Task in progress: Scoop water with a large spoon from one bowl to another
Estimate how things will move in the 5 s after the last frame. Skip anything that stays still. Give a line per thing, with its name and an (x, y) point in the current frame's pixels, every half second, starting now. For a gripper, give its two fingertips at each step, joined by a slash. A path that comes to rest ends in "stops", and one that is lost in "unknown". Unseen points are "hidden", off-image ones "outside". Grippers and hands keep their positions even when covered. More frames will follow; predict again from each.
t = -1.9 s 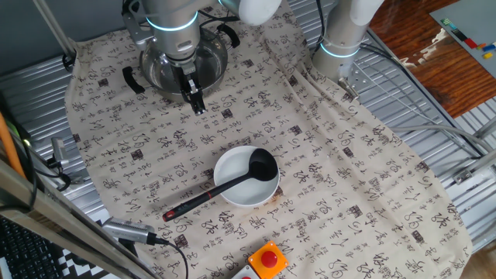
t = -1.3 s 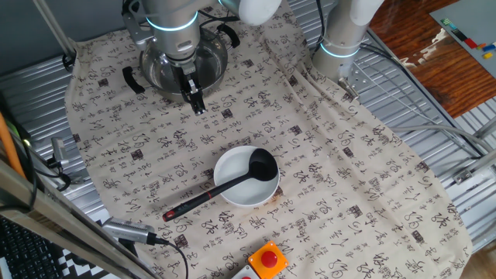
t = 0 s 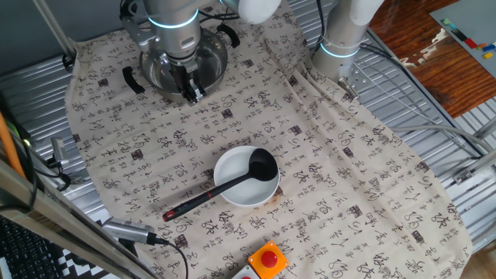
gripper: (193, 105)/(191, 103) (192, 104)/(192, 104) (192, 104)/(192, 104) (193, 104)/(193, 104) (193, 103)/(193, 103) (185, 101)/(185, 101) (178, 100)/(178, 100) (178, 100)/(178, 100) (179, 99)/(179, 99) (182, 114)/(182, 114) (194, 132)/(194, 132)

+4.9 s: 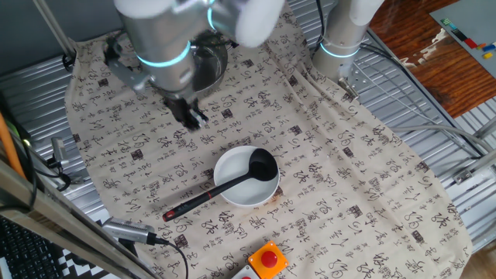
gripper: (192, 129)/(192, 129) (196, 134)/(196, 134) (196, 134)/(196, 134) (207, 144)/(206, 144) (215, 160)/(210, 156) (216, 160)/(211, 156) (219, 168)/(211, 161) (221, 173)/(213, 166) stops

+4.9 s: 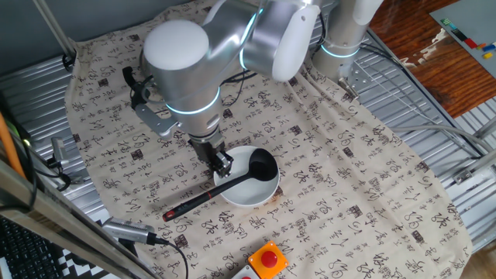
gripper: (221, 173)/(213, 166) (221, 172)/(214, 166) (218, 171)/(217, 170) (224, 187)/(214, 178) (224, 189)/(214, 180) (226, 188)/(212, 177) (229, 179)/(213, 166) (224, 187)/(207, 173) (220, 197)/(204, 183) stops

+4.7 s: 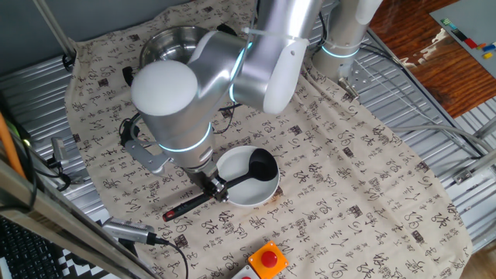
gripper: (220, 197)/(203, 184) (216, 199)/(201, 185) (212, 202)/(197, 189) (208, 208)/(192, 195) (207, 210)/(191, 197) (205, 210)/(192, 199) (201, 208)/(195, 202) stops

